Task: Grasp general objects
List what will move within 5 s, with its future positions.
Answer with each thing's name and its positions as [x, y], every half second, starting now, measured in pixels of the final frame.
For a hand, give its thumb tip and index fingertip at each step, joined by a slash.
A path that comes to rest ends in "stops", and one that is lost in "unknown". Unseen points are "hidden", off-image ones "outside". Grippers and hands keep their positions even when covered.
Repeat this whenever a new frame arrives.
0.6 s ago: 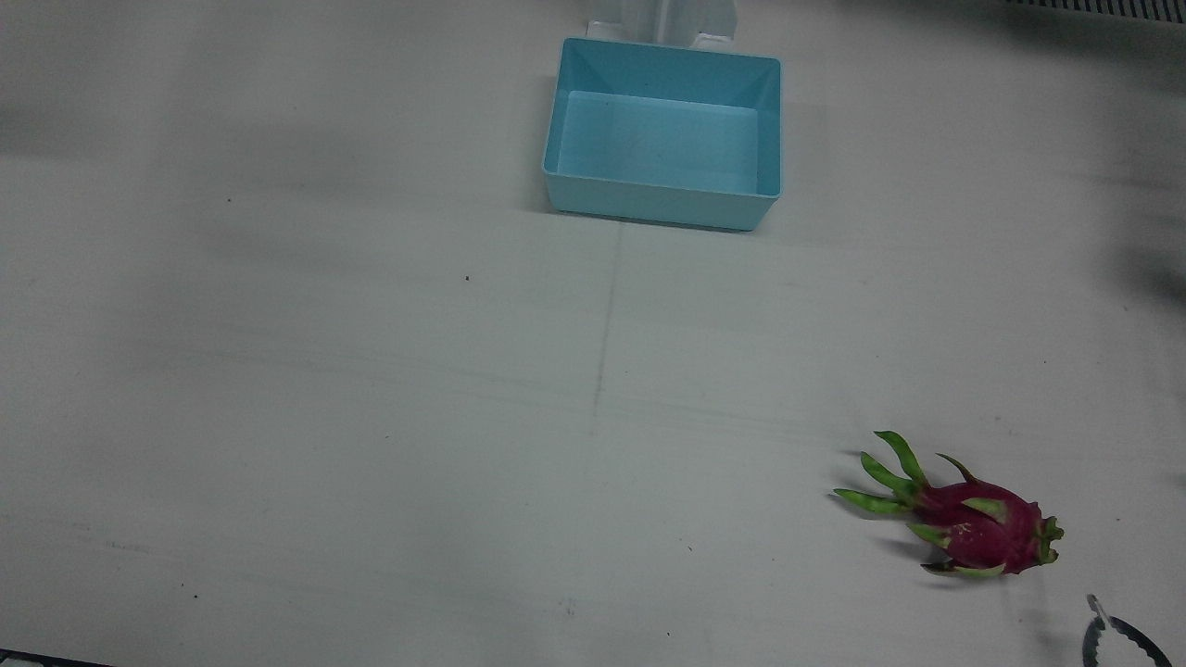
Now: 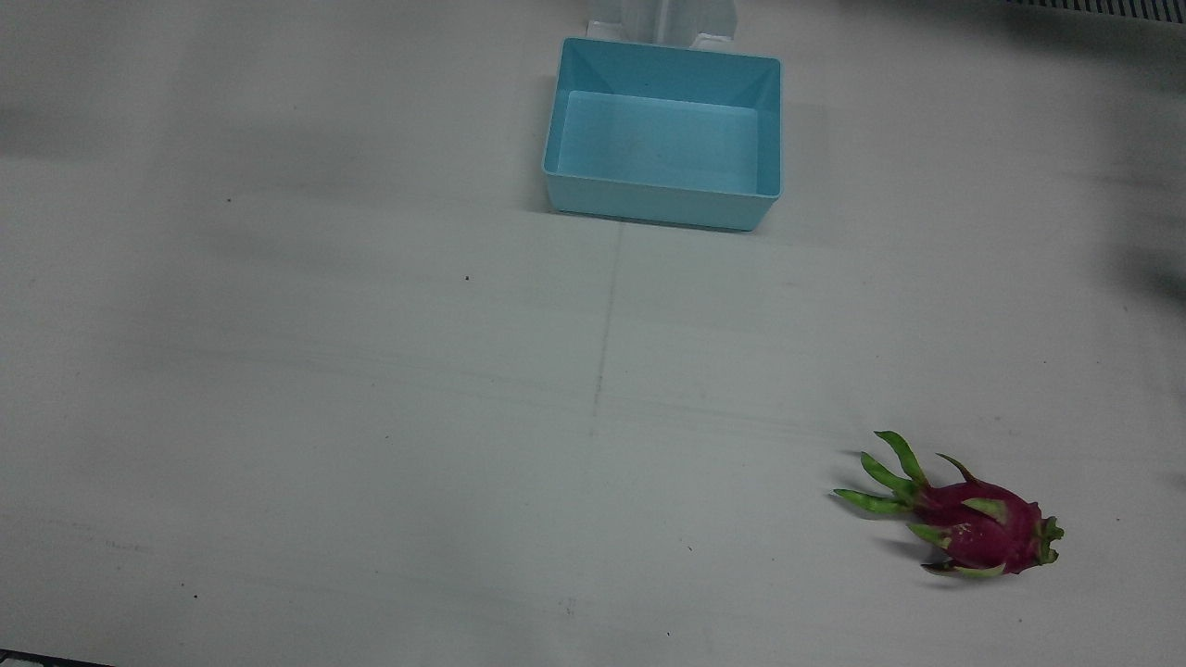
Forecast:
white five-fingered robot hand: outside outside outside outside outside [1015, 396]/[987, 538] [969, 428]/[936, 580] [961, 437]/[932, 590] [955, 445]/[930, 598] [954, 452]/[934, 606] [966, 460]/[953, 614]

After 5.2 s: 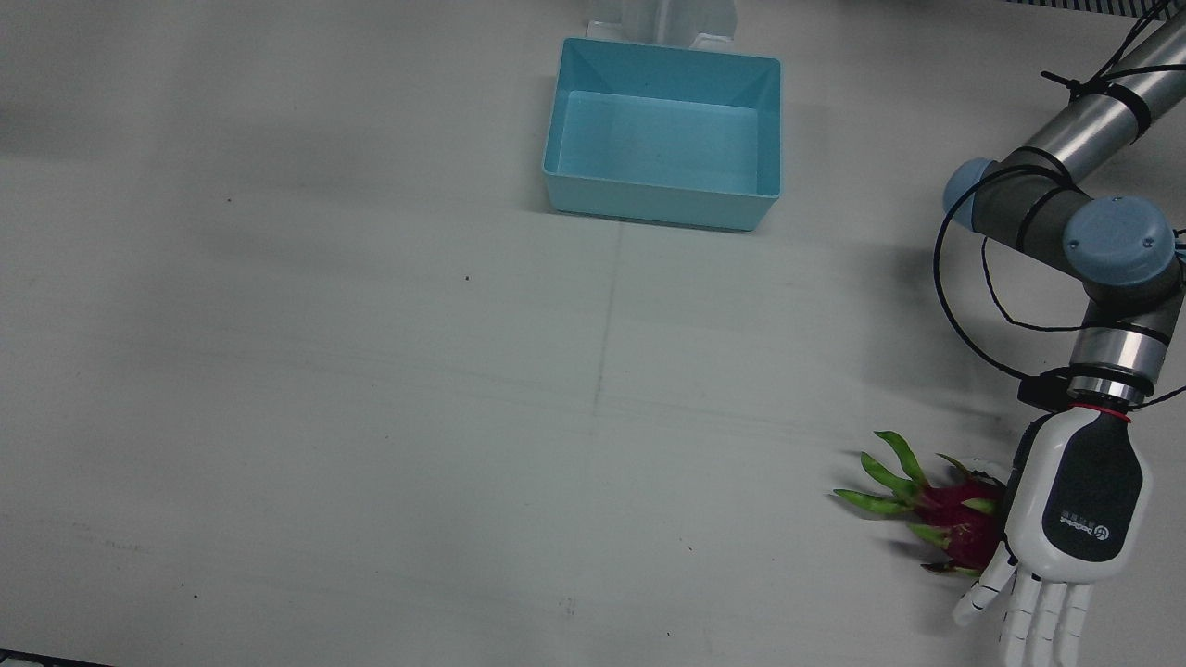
pink dragon fruit: [967, 521] [968, 518] [967, 513] [945, 473] [889, 378] [834, 283] [776, 199] [715, 130] [654, 61] [624, 28] [621, 26]
white five-fingered robot hand: [971, 463]/[960, 617] [975, 464]/[966, 586] [975, 461]/[970, 562] [954, 424]/[944, 523] [915, 340]/[877, 427] [876, 256]/[810, 330] [824, 180]/[744, 242] [755, 114]/[679, 163] [686, 47]/[614, 84] [654, 14]/[574, 46] [654, 11]/[561, 43]

